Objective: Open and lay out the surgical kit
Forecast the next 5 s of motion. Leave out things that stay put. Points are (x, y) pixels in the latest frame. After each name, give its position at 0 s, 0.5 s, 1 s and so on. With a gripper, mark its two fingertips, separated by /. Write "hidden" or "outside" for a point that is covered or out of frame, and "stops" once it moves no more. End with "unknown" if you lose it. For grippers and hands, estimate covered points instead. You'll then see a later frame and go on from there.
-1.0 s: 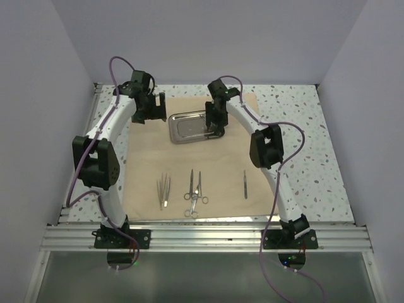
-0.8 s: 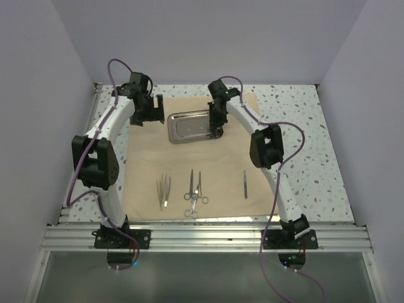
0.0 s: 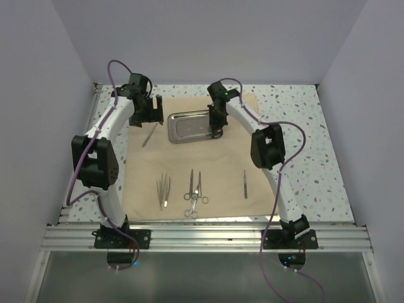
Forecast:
slim steel scalpel handle: (150, 135) (150, 135) (150, 135) (150, 136) (193, 154) (234, 173) (243, 179) (251, 182) stops
robot's left gripper: (142, 126)/(162, 123) (141, 135)/(157, 134) (149, 135)/(151, 135) (151, 135)/(151, 135) (202, 130)/(202, 130) (236, 172)/(236, 172) (221, 166)/(239, 162) (167, 162)/(186, 158) (154, 158)/(174, 157) stops
robot's right gripper: (213, 131)/(213, 131) (214, 129)/(214, 129) (221, 124)/(221, 124) (220, 127)/(240, 127) (242, 126)/(265, 130) (263, 143)/(288, 150) (249, 136)/(272, 141) (211, 116)/(230, 119) (207, 131)/(221, 131) (206, 133)/(217, 133) (209, 132)/(214, 132)

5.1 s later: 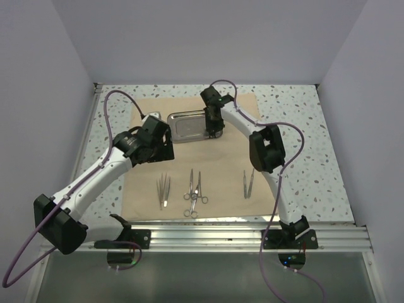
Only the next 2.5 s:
slim steel scalpel handle: (200, 135) (200, 135) (215, 134) (237, 141) (244, 169) (247, 185)
robot's left gripper: (151, 158)/(170, 155) (148, 158)/(168, 156) (144, 151)/(165, 149) (146, 147)/(166, 146) (146, 139)/(169, 138) (142, 132)/(166, 131)
robot's right gripper: (210, 133)/(214, 133) (212, 134)/(212, 134) (215, 135)/(216, 135) (236, 141)/(236, 141) (249, 189)/(249, 189) (243, 159)/(265, 164)

